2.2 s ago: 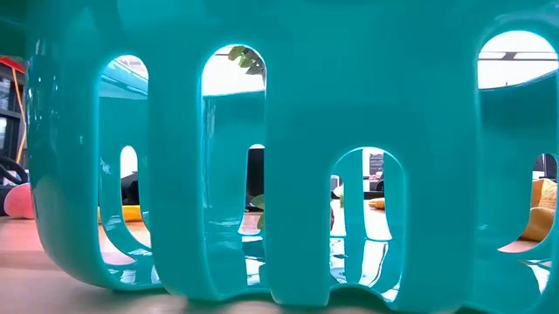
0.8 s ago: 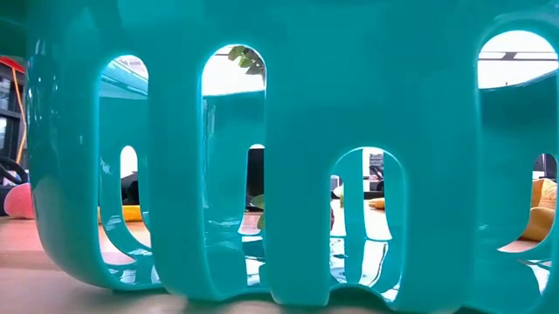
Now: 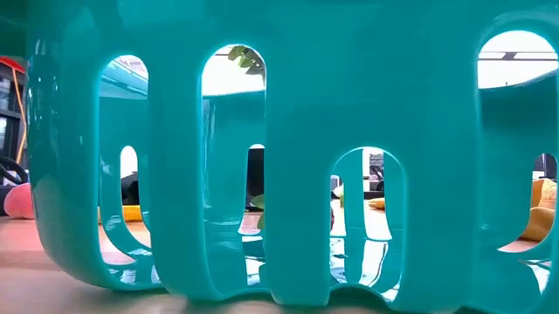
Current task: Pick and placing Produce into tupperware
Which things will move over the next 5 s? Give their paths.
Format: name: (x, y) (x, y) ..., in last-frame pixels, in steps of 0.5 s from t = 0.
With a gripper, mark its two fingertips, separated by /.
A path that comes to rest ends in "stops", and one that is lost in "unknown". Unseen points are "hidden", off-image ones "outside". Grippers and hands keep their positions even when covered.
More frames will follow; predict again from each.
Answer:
red toy cherry: hidden hidden hidden hidden (328, 246) (318, 245) (302, 242) (287, 246) stops

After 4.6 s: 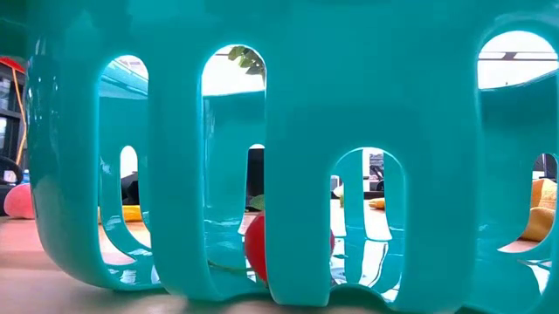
black robot gripper: outside outside outside outside outside (273, 92)/(342, 92) (271, 120)/(341, 120) (271, 147)/(341, 147) (274, 188)/(339, 188) (274, 199)/(338, 199) (273, 202)/(337, 202)

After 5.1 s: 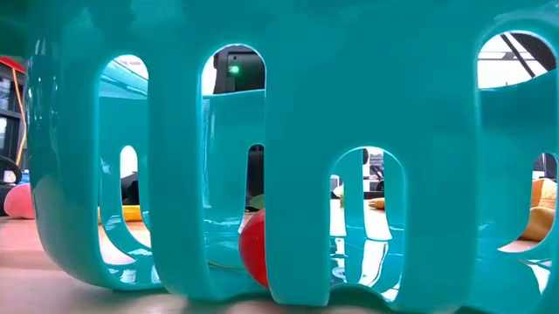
black robot gripper: (273, 202)/(337, 202) (273, 204)/(337, 204) (273, 207)/(337, 207) (273, 208)/(338, 208) (274, 212)/(339, 212) (274, 214)/(338, 214) (278, 215)/(333, 215) (285, 215)/(326, 215) (292, 216)/(319, 216) (294, 213)/(315, 213) (292, 204)/(313, 204)

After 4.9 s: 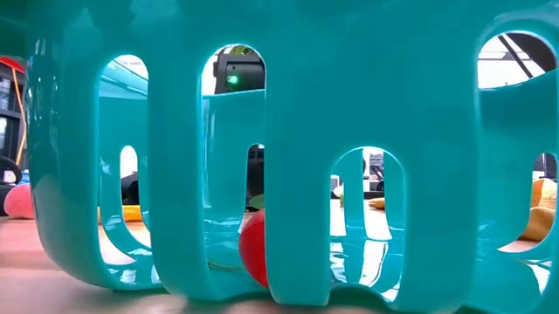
black robot gripper: (293, 209)/(314, 209) (288, 181)/(310, 181) (290, 122)/(313, 122) outside outside outside outside outside outside outside outside

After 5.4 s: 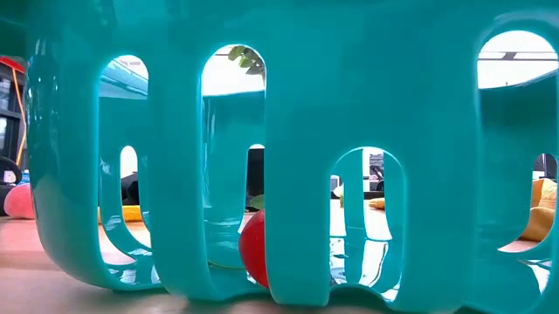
dark toy blueberry: hidden hidden hidden (377, 242) (402, 239) (395, 238) stops

